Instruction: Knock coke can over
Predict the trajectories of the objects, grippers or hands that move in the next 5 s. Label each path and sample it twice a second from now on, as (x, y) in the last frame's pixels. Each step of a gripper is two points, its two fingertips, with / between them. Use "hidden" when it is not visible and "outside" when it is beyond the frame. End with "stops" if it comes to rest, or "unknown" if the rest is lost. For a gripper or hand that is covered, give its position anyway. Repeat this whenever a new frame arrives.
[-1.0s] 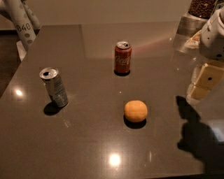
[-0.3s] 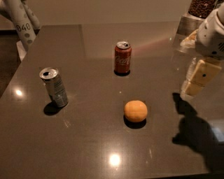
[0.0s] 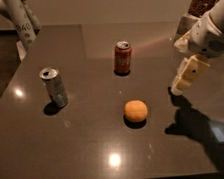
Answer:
red coke can: (123, 58) (123, 58) (123, 58) (123, 58) (123, 58) (123, 58) (122, 57) (123, 55) (126, 50) (127, 51) (125, 58)
robot gripper: (176, 92)/(175, 44) (158, 82)/(166, 42) (142, 76)/(157, 41) (127, 71)/(141, 44) (119, 68)/(131, 45) (113, 65)/(123, 46) (113, 61)/(120, 49) (116, 56)/(119, 49) (120, 52)/(122, 45) (122, 56)/(124, 48) (120, 64)/(121, 55)

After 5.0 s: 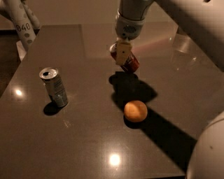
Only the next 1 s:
red coke can: (125, 58) (121, 61) (119, 63)
robot gripper: (120, 64)/(121, 55) (117, 67)/(119, 58) (114, 70)/(116, 61)

